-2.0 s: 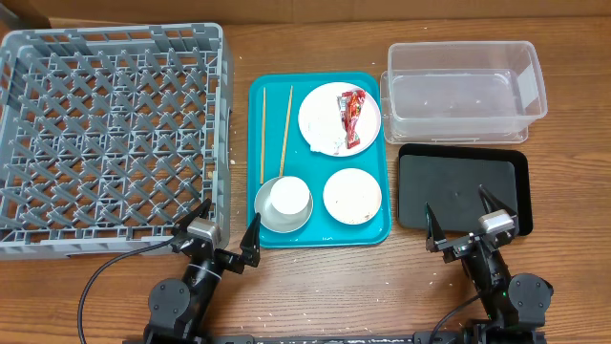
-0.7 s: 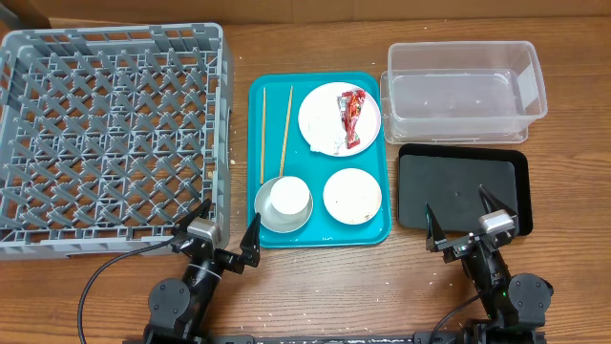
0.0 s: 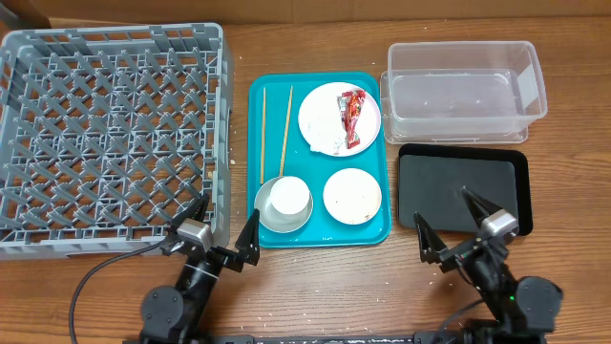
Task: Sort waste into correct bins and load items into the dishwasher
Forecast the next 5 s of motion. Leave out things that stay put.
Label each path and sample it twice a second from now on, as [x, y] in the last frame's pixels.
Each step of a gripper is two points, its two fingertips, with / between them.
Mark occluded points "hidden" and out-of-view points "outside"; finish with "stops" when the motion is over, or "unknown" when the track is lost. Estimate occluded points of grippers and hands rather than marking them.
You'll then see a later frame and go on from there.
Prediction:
crumpled white napkin: [326, 131] [326, 131] [326, 131] [326, 131] [320, 115] [376, 84] [415, 85] [414, 102] [414, 102] [414, 102] hidden
red wrapper: [351, 117] [351, 117] [351, 117] hidden [351, 117] [351, 117] [351, 117] [352, 117] [354, 117] [396, 28] hidden
robot's left gripper: [209, 195]/[256, 209] [201, 182]/[253, 185] [212, 145]/[266, 147] [192, 139]/[253, 147] [199, 163]/[257, 165] [211, 153]/[266, 150] [167, 169]/[231, 166] [138, 180]/[207, 175] [138, 180]/[207, 175] [145, 190]/[212, 187] [145, 182]/[213, 179]
robot's right gripper: [417, 212]/[462, 188] [429, 149]/[472, 140] [355, 131]/[389, 129] [312, 133]/[349, 124] [326, 139]/[329, 138] [405, 63]/[405, 63] [387, 88]/[415, 90] [332, 107]/[353, 102] [350, 127]/[350, 127] [418, 63]/[421, 63] [382, 101]/[410, 103]

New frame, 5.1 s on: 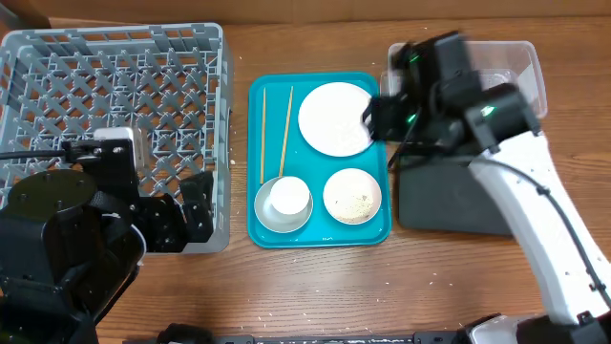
white cup: [289, 196] [289, 196] [295, 200] [312, 159] [334, 156] [346, 158] [344, 156] [339, 148] [333, 140] [170, 165] [132, 200]
robot's left gripper: [142, 180]/[210, 176] [129, 184]/[199, 176] [129, 190]/[199, 182] [205, 148]/[261, 139] [289, 118]/[310, 125] [333, 146]/[336, 162] [334, 151]/[338, 164] [333, 154]/[339, 167] [307, 152]/[324, 157] [149, 188]/[181, 170] [111, 228]/[137, 203]
robot's right gripper: [363, 123]/[390, 122] [299, 195]/[315, 189] [312, 199]/[313, 199] [338, 145]/[338, 145] [356, 138]/[356, 138] [353, 144]/[353, 143] [352, 140]/[352, 140] [351, 133]/[351, 132] [355, 127]/[360, 98] [374, 146]/[409, 152] [381, 156]/[421, 164]

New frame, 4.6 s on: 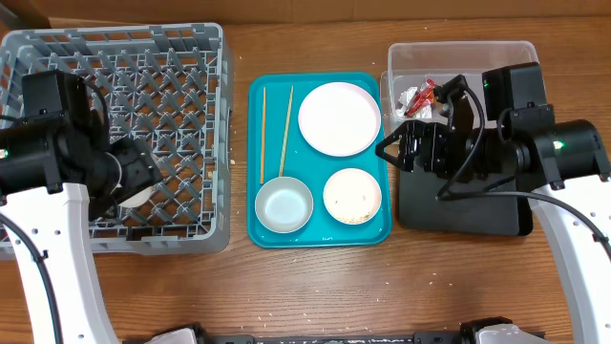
white cup: [131, 185] [133, 205] [135, 220] [135, 220] [135, 220] hidden hidden [135, 220] stops
small pale pink bowl: [352, 196] [352, 196] [352, 196] [352, 196] [352, 196] [354, 196] [356, 195] [363, 182] [429, 163] [438, 169] [446, 164]
white rice: [350, 203] [350, 203] [350, 203] [350, 203] [350, 203] [352, 203] [355, 202] [363, 189] [441, 174] [447, 195] [449, 198]
robot's left gripper: [119, 199]/[156, 176] [114, 228]/[140, 202] [111, 198]/[145, 164] [119, 158]/[184, 152] [120, 161]/[184, 153] [130, 167]/[190, 157] [123, 179]/[191, 181] stops
robot's right gripper: [378, 153]/[416, 160] [381, 156]/[421, 164] [379, 160]/[417, 165] [320, 188]/[345, 183] [312, 184]/[337, 179] [320, 196]/[338, 192] [329, 205]/[333, 205] [339, 176]/[339, 176] [418, 149]/[418, 149] [442, 155]/[442, 155] [449, 156]/[449, 156]

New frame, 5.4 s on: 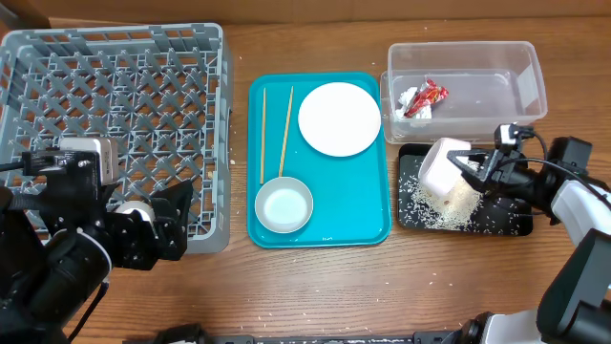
small pale pink bowl: [443, 167] [379, 192] [350, 191] [348, 182] stops
robot's left gripper: [120, 182]/[190, 184] [119, 182]/[189, 184] [119, 182]/[189, 184] [119, 182]/[189, 184] [119, 182]/[189, 184] [119, 182]/[189, 184] [119, 182]/[189, 184] [119, 182]/[189, 184] [120, 183]/[190, 184] [173, 158]/[229, 150] [235, 125]/[277, 121]
robot's right gripper: [446, 156]/[446, 156] [360, 195]/[360, 195] [332, 206]/[361, 198] [339, 133]/[395, 117] [515, 100]/[589, 114] [518, 172]/[578, 191] [491, 191]/[541, 210] [490, 186]/[539, 204] stops

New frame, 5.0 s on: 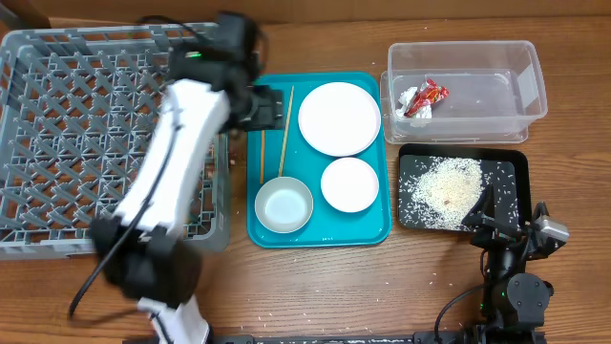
wooden chopstick: [263, 136] [260, 136] [257, 137] [199, 107] [195, 136] hidden [195, 136] stops
wooden chopstick: [286, 131] [286, 131] [285, 131] [285, 131] [285, 131] [285, 131] [285, 131] [289, 131] [289, 131] [266, 135] [228, 142]
robot's left gripper: [235, 125]/[277, 121] [252, 138]/[272, 136] [255, 146]/[255, 146] [185, 101]/[186, 101] [168, 118]/[187, 119] [235, 98]/[253, 98] [268, 133]/[282, 134] [269, 148]/[282, 149] [284, 138]/[297, 138] [274, 152]/[275, 152] [185, 113]/[185, 113]

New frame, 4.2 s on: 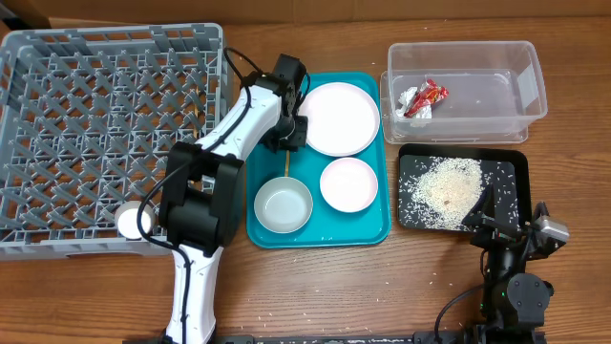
small pale pink bowl: [349, 184] [349, 184] [349, 184] [349, 184] [349, 184] [349, 184] [341, 184] [240, 149] [186, 131] [155, 122] [152, 128]
wooden chopstick: [289, 131] [251, 138] [213, 144] [180, 150] hidden [180, 150] [180, 150] hidden hidden hidden hidden
robot's left gripper: [286, 148]/[292, 148] [235, 112]/[235, 112] [182, 139]/[184, 139] [179, 129]/[189, 128] [263, 148]/[268, 148] [310, 170]/[327, 171] [316, 189]/[316, 189] [197, 137]/[197, 137] [129, 115]/[129, 115] [141, 122]/[141, 122] [157, 125]/[157, 125]

